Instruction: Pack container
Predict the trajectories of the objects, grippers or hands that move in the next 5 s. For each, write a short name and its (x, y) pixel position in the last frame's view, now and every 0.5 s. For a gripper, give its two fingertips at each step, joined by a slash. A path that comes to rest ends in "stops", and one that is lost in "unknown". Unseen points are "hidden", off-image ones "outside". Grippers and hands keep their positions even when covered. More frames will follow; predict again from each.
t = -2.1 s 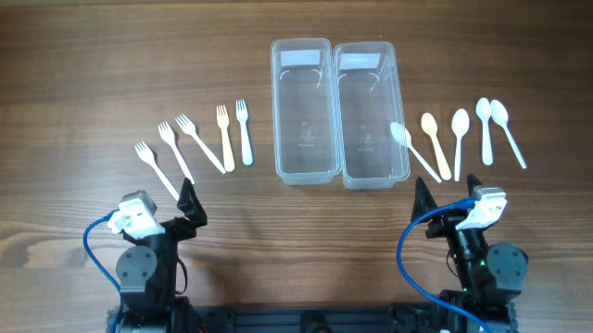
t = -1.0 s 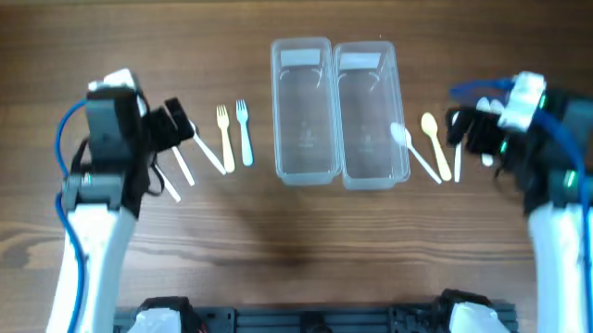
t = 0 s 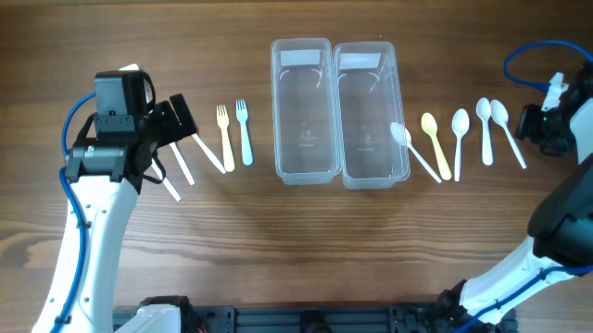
white plastic spoon: (507, 130) (507, 130) (506, 134) (431, 105) (365, 103) (349, 124) stops
wide-handled white spoon: (485, 130) (485, 130) (485, 130) hidden hidden (485, 130) (485, 130) (476, 130) (428, 128) (379, 126) (350, 125)
robot's right gripper: (518, 130)/(542, 137) (496, 135)/(514, 134) (504, 134)/(505, 134) (470, 53)/(471, 53) (350, 117)/(362, 118) (511, 83)/(542, 95) (479, 129)/(496, 133) (483, 132)/(485, 132) (422, 64)/(425, 65) (344, 115)/(362, 113) (450, 116)/(477, 122)

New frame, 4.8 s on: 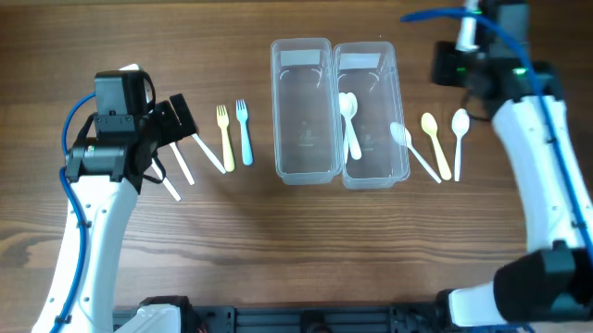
wide-handled white spoon: (350, 125) (350, 125) (350, 125) (352, 126) (358, 130) (359, 131) stops
white plastic spoon: (460, 140) (460, 140) (460, 141) (435, 85) (366, 126) (370, 125) stops
yellow plastic spoon: (435, 144) (435, 144) (435, 144) (435, 145) (435, 145) (435, 145) (437, 138) (429, 112) (361, 121) (362, 128) (362, 132)
robot's right gripper: (434, 57)/(466, 59) (458, 138)/(473, 142) (464, 145)/(465, 145) (413, 78)/(414, 78) (363, 88)/(388, 87) (432, 123)/(455, 125) (428, 140)/(441, 141) (434, 80)/(438, 80) (360, 104)/(370, 104) (412, 137)/(431, 141) (412, 157)/(431, 160)

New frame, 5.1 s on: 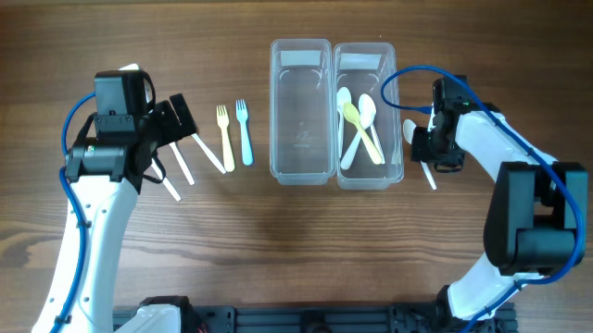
translucent white spoon: (418, 150) (432, 149) (397, 96) (376, 120) (355, 144) (351, 149) stops
white plastic fork: (175, 150) (175, 150) (175, 150) (175, 150) (175, 150) (175, 150) (185, 128) (230, 106) (306, 134) stops
robot's left gripper: (134, 126)/(182, 110) (134, 126)/(182, 110) (134, 126)/(182, 110) (150, 127)/(197, 112) (166, 163)/(197, 147) (167, 146)/(186, 138) (175, 151)/(175, 151) (278, 88)/(278, 88) (293, 116)/(311, 118) (153, 167)/(170, 157) (168, 179)/(170, 178)
robot's right gripper: (419, 156)/(438, 160) (433, 156)/(435, 156) (397, 100)/(399, 101) (383, 71)/(424, 74) (464, 106)/(504, 126) (464, 104)/(504, 124) (464, 105)/(504, 125) (463, 108)/(502, 128) (463, 108)/(502, 128) (463, 104)/(502, 124) (463, 103)/(502, 123)

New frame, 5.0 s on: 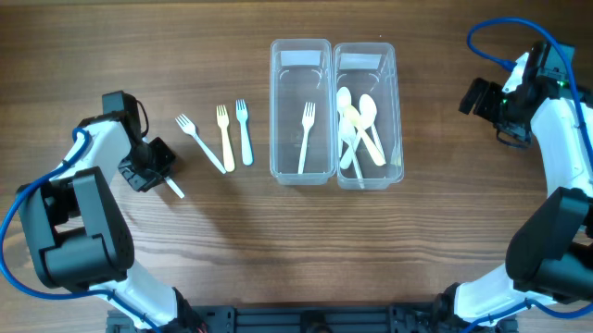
white plastic fork: (158, 166) (259, 136) (320, 127) stops
translucent white fork: (199, 142) (199, 142) (199, 142) (199, 142) (198, 138) (193, 122) (259, 130) (292, 135) stops
yellow plastic fork: (225, 139) (225, 139) (225, 139) (225, 139) (225, 139) (225, 139) (225, 139) (224, 140) (220, 142) (220, 125) (247, 121)
robot's left gripper: (168, 179)/(170, 178) (255, 100)/(256, 100) (310, 125)/(333, 127) (188, 136)/(205, 125) (190, 149)/(206, 139) (197, 155)/(200, 154) (293, 97)/(293, 97) (213, 126)/(232, 124) (221, 132)/(236, 130) (215, 140)/(219, 139) (301, 102)/(305, 103)

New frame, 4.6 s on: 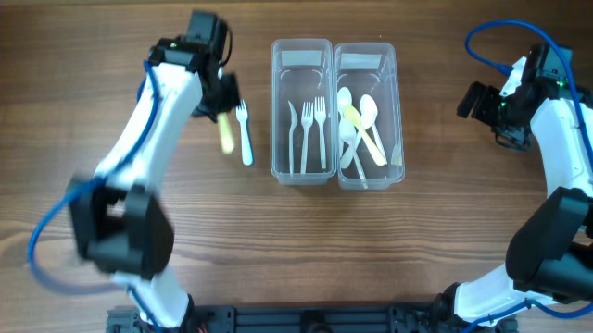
yellow plastic fork: (221, 115) (253, 122) (286, 129) (298, 132) stops
light blue plastic fork: (245, 132) (245, 132) (245, 132) (243, 131) (248, 126) (303, 127) (304, 135) stops
robot's left gripper: (217, 118)/(220, 117) (297, 109)/(309, 111) (225, 113)/(242, 110) (240, 126)/(253, 125) (241, 107)/(242, 107) (297, 107)/(322, 112) (219, 61)/(239, 59) (98, 100)/(123, 95) (70, 136)/(141, 120) stops
robot's right gripper: (460, 108)/(499, 128) (460, 108)/(499, 128) (460, 108)/(499, 128) (460, 108)/(499, 128) (460, 108)/(499, 128) (460, 108)/(499, 128) (413, 102)/(414, 103) (453, 78)/(458, 78) (453, 123)/(517, 109) (452, 101)/(514, 92) (435, 162)/(494, 152)

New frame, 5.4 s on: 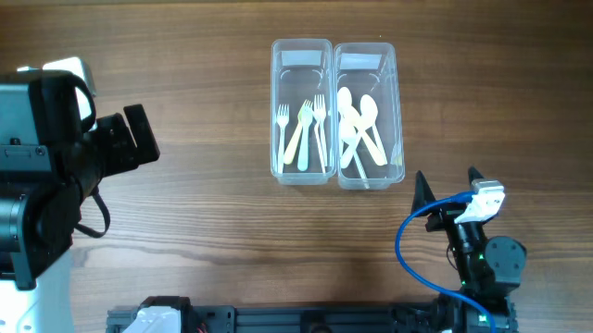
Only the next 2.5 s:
robot's left gripper: (72, 136)/(142, 121) (72, 136)/(142, 121) (70, 139)/(141, 124) (80, 147)/(145, 135) (151, 185)/(199, 181) (153, 187)/(200, 183)

